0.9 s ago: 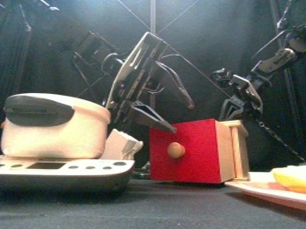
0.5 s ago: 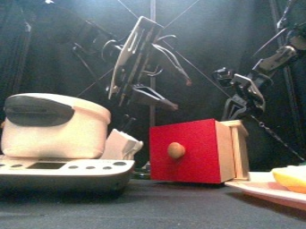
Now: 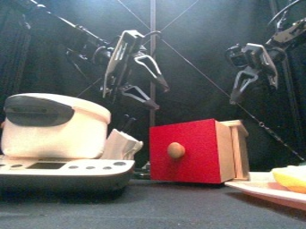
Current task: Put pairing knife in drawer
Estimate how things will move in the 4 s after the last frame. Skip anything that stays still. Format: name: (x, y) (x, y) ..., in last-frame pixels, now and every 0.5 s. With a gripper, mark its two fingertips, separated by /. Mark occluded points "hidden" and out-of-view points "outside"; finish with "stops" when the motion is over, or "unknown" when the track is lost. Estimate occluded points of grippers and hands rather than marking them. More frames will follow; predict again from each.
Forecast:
paring knife with black handle: hidden hidden hidden hidden hidden hidden (199, 114) (181, 121) (181, 132)
left gripper: (167, 90)/(157, 108) (133, 96)/(128, 109) (119, 98)/(114, 110) (105, 99)/(100, 110) (96, 100)/(92, 110) stops
right gripper: (232, 103)/(239, 102) (245, 97)/(253, 96) (237, 106)/(245, 106) (229, 115)/(236, 116) (222, 120)/(228, 120) (216, 116)/(221, 116) (206, 112)/(209, 112) (192, 121)/(196, 120) (192, 129)/(201, 128)

